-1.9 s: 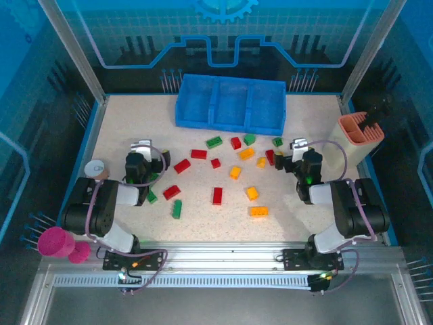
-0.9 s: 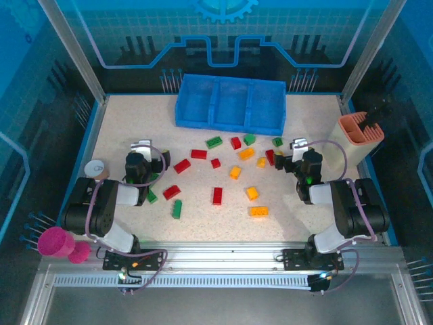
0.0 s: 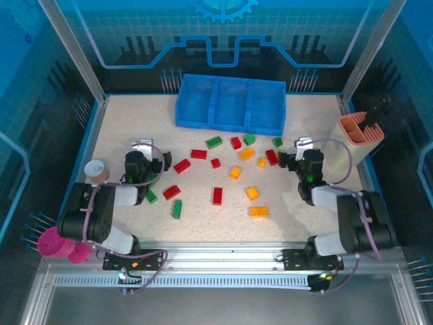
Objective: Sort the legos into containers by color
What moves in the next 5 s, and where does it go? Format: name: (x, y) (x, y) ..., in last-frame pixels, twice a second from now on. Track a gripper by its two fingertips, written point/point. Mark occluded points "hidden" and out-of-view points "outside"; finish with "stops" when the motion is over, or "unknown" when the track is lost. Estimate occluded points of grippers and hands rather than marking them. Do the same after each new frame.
yellow oval lego: hidden (309, 176) (309, 176) (309, 176) (309, 176) (309, 176) hidden hidden (265, 121) hidden (265, 121)
robot's left gripper: (143, 151)/(166, 151) (142, 113)/(169, 115) (146, 123)/(172, 128) (149, 130)/(174, 136) (149, 131)/(174, 137) (150, 131)/(175, 137) (155, 131)/(179, 137) (157, 131)/(181, 136) (158, 133)/(181, 138) stops
robot's right gripper: (284, 150)/(308, 149) (309, 141)/(331, 153) (304, 164)/(319, 178) (301, 169)/(313, 182) (304, 172)/(313, 181) (298, 172)/(306, 177) (272, 116)/(281, 114) (261, 117)/(269, 114) (257, 118)/(271, 114) (253, 137)/(268, 133) (248, 187)/(263, 181)

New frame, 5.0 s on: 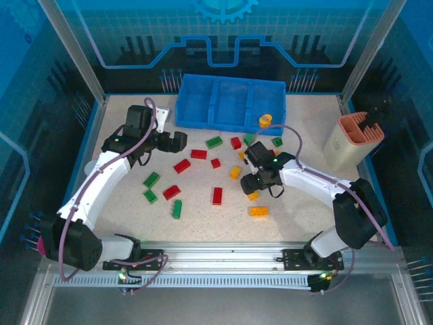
yellow square lego brick: (252, 194) (252, 194) hidden hidden hidden hidden hidden (260, 106) (260, 106) (260, 106) hidden
robot's right gripper: (248, 187)/(263, 181) (248, 195)/(257, 191) (257, 161)/(263, 159) (260, 121)/(267, 119) (260, 107)/(267, 106) (257, 105)/(268, 103) (260, 111)/(273, 110) (260, 153)/(273, 154) (257, 163)/(268, 165) (257, 165)/(266, 167) (257, 162)/(264, 162)

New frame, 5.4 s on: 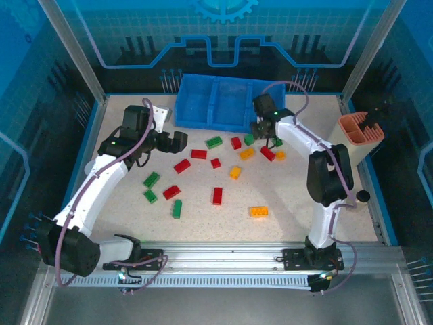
long yellow lego brick: (246, 154) (246, 154) (246, 154) (246, 154) (246, 154) (246, 154) (246, 154) (248, 155) (259, 134) (264, 115) (260, 111)
robot's right gripper: (258, 134)/(264, 133) (263, 106)/(269, 105) (260, 111)/(271, 110) (256, 128)/(270, 130) (241, 139)/(253, 146) (242, 144)/(254, 153) (241, 150)/(253, 158) (246, 153)/(251, 156) (257, 131)/(264, 131) (265, 105)/(271, 104) (261, 106)/(272, 104)

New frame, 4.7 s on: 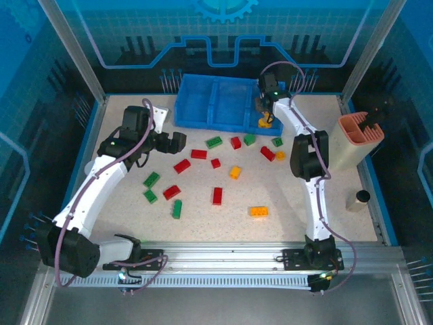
small rounded yellow lego: (280, 156) (280, 156) (280, 156) (280, 156) hidden hidden hidden hidden hidden hidden (260, 116)
robot's right gripper: (263, 106)/(269, 105) (264, 112)/(276, 110) (275, 137)/(289, 135) (277, 154)/(293, 151) (277, 158)/(292, 154) (277, 158)/(288, 155) (279, 153)/(285, 152) (270, 114)/(276, 113) (262, 113)/(270, 111) (261, 123)/(272, 120) (271, 143)/(285, 140)

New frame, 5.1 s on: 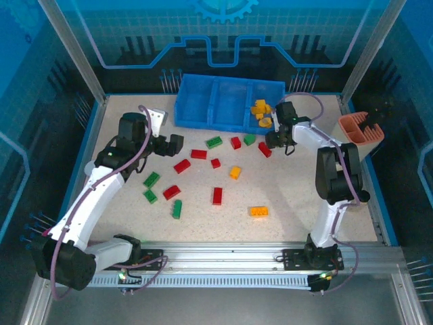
robot's right gripper: (271, 144)/(285, 141) (272, 141)/(285, 138) (273, 139)/(282, 137) (272, 139)/(283, 137) (273, 144)/(284, 141) (272, 143)/(284, 140) (275, 153)/(285, 151) (275, 153)/(287, 151) (274, 146)/(283, 144) (277, 147)/(282, 146) (248, 113)/(254, 110)

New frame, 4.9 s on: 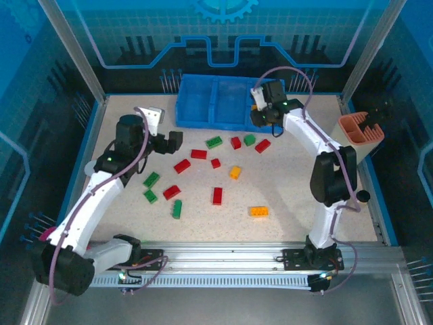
long red lego brick: (262, 146) (262, 146) (262, 146) (262, 146) (262, 146) (262, 146) (262, 146) (262, 146) (262, 146) (261, 147) (246, 122)
robot's left gripper: (154, 126)/(179, 133) (162, 126)/(185, 133) (184, 135)/(205, 146) (223, 137)/(240, 154) (253, 139)/(268, 154) (261, 134)/(276, 146) (258, 139)/(271, 148) (252, 146)/(266, 156) (253, 147)/(263, 153) (254, 150)/(258, 154) (237, 126)/(243, 129)
robot's right gripper: (255, 119)/(261, 117) (228, 108)/(233, 106) (222, 117)/(231, 112) (234, 96)/(249, 88) (288, 142)/(305, 142) (286, 161)/(303, 161) (288, 154)/(305, 154) (286, 155)/(304, 155) (285, 155)/(302, 155) (285, 154)/(303, 154) (279, 166)/(295, 168)

